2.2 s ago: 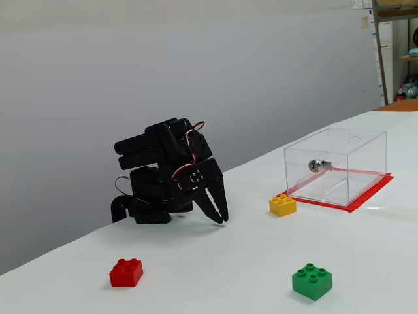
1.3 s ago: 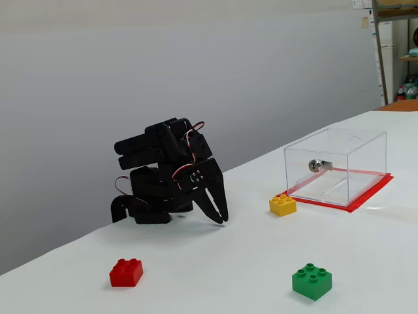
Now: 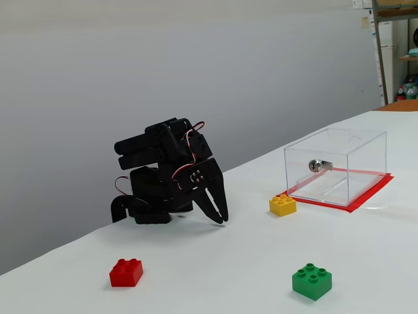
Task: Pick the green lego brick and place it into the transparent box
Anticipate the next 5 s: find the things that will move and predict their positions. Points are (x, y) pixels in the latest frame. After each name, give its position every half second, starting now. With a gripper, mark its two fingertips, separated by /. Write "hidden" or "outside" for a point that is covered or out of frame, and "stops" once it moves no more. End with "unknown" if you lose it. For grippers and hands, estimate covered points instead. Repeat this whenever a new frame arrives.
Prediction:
gripper: (226, 220)/(224, 221) (226, 220)/(224, 221) (226, 220)/(224, 221) (226, 220)/(224, 221) (229, 190)/(228, 190) (266, 175)/(264, 175) (287, 192)/(285, 193) (300, 217)/(298, 218) (314, 231)/(287, 246) (320, 250)/(280, 272) (322, 273)/(284, 298)

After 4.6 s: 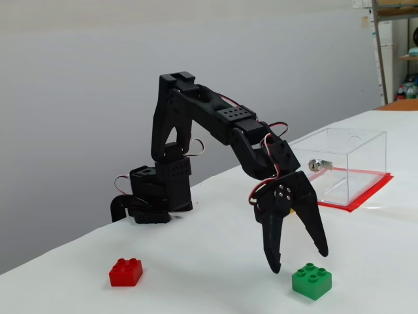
green lego brick: (312, 281) (312, 281) (312, 281) (319, 275) (295, 230) (274, 180) (272, 143) (291, 121) (303, 111) (320, 120) (331, 126)
gripper: (319, 257)/(280, 280) (321, 276)/(283, 300) (322, 281)/(295, 299) (323, 278)/(309, 287) (303, 239)/(287, 246) (275, 182)/(259, 188) (284, 153)/(273, 158) (302, 121)/(301, 125) (300, 114)/(305, 117) (313, 125)/(319, 128) (323, 132)/(330, 135)

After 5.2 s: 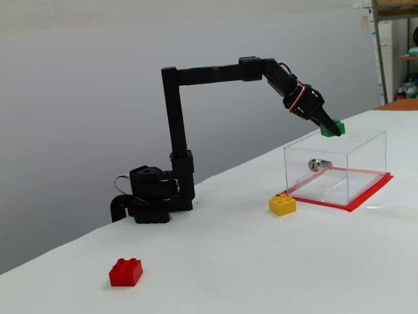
green lego brick: (332, 128) (346, 181) stops
gripper: (323, 132)/(331, 135) (322, 131)/(339, 138) (324, 132)/(326, 133) (317, 115)/(317, 115) (296, 111)/(296, 111) (258, 146)/(258, 146) (244, 175)/(244, 175) (244, 182)/(244, 182) (251, 198)/(251, 198) (238, 216)/(238, 216) (232, 218)/(232, 218)

